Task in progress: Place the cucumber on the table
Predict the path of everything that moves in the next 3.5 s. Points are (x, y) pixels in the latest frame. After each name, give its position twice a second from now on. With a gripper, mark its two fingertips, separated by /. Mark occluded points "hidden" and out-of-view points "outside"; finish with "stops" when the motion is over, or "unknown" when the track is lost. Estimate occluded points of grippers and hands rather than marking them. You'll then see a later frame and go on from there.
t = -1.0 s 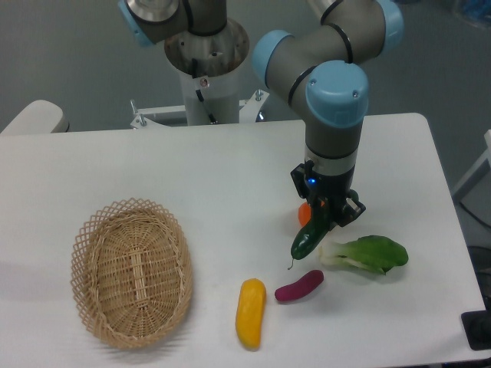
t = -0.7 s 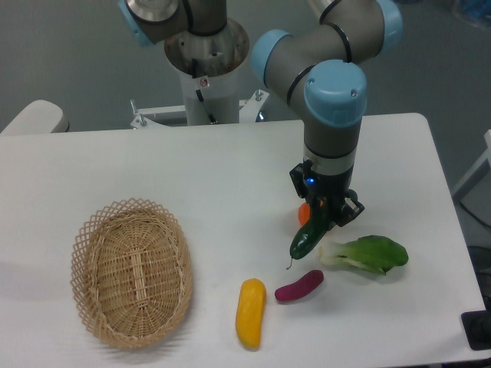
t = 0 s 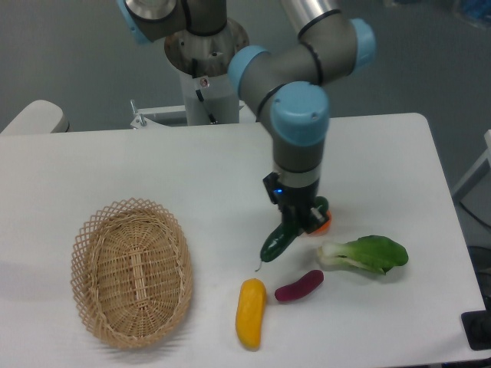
green cucumber: (293, 228) (266, 230) (253, 235) (253, 238) stops
gripper: (301, 227)/(293, 220) (269, 228)/(262, 222) (255, 235)/(250, 228) (256, 238)/(250, 230) (272, 247)/(247, 219) (313, 249)/(281, 222) (365, 247)/(327, 221) (393, 218)/(364, 186)

